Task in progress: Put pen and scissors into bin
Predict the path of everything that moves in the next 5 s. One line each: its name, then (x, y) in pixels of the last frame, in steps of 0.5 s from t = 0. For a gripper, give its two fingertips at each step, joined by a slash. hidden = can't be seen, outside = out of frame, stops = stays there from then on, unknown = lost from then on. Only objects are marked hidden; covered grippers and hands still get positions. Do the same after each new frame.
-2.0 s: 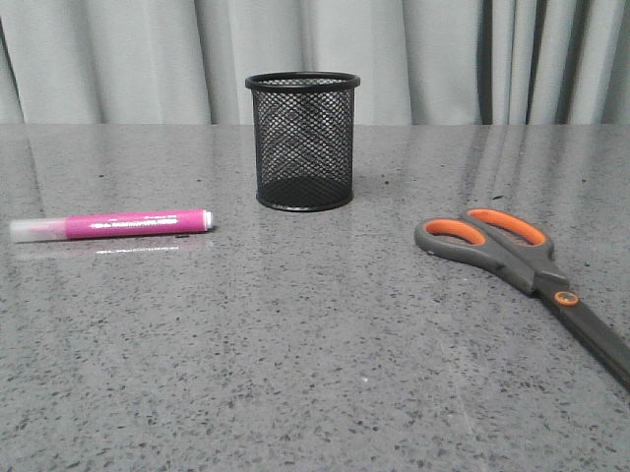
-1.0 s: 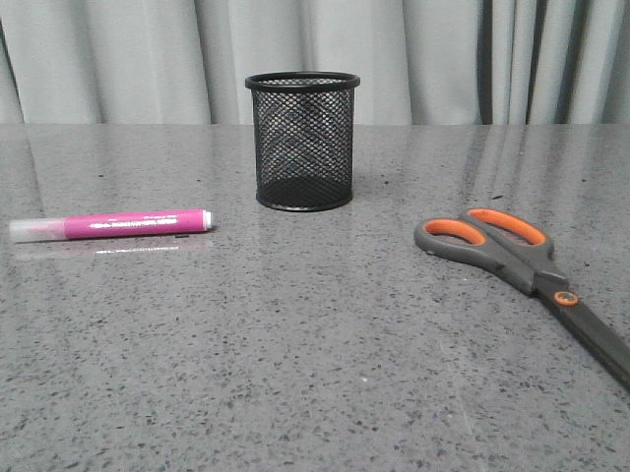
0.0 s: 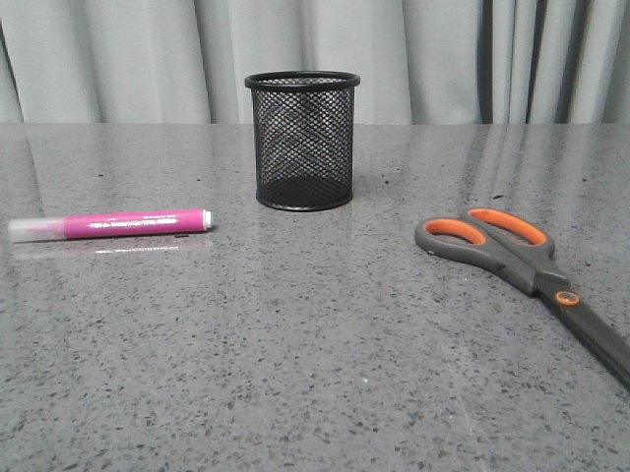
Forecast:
pink marker pen: (111, 225) (111, 225) (111, 225) (111, 225) (111, 225) (109, 228) (114, 141) (179, 8) (289, 21) (300, 66) (312, 111)
robot's left gripper: outside outside outside (114, 108)/(108, 122) (150, 188)/(138, 211) (154, 225)/(142, 248) (148, 181)/(151, 185) outside outside (320, 9)/outside outside

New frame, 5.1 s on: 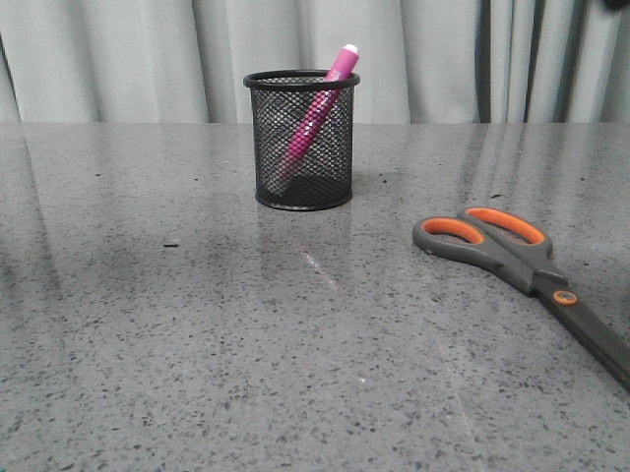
grey and orange scissors: (532, 275) (532, 275) (532, 275) (538, 274) (511, 239) (351, 70) (283, 18) (278, 44) (278, 40) (280, 31) (282, 22)
robot's right gripper: (582, 6)/outside (496, 196)/(594, 181) (515, 301)/(612, 293) (513, 329)/(589, 316) (557, 234)/(590, 227) outside outside (255, 40)/(275, 39) (254, 30)/(274, 31) (255, 28)/(275, 29) (260, 4)/(280, 4)

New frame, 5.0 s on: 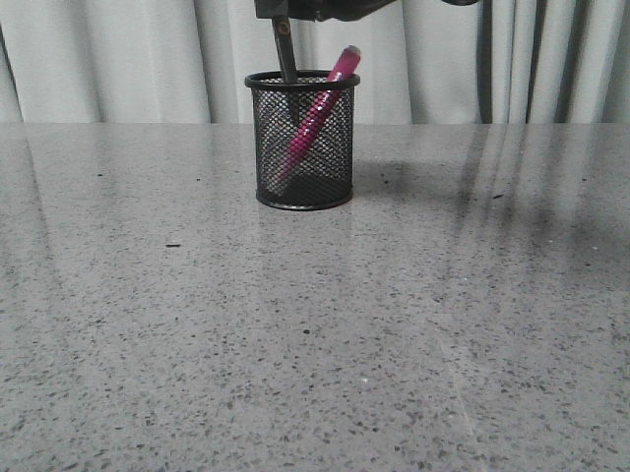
grey and orange scissors: (282, 22) (301, 41) (308, 43) (305, 47) (288, 60) (271, 74) stops
robot's right gripper: (260, 4)/(280, 4) (283, 25)/(303, 25) (289, 30)/(309, 30) (279, 28)/(314, 29) outside outside stops

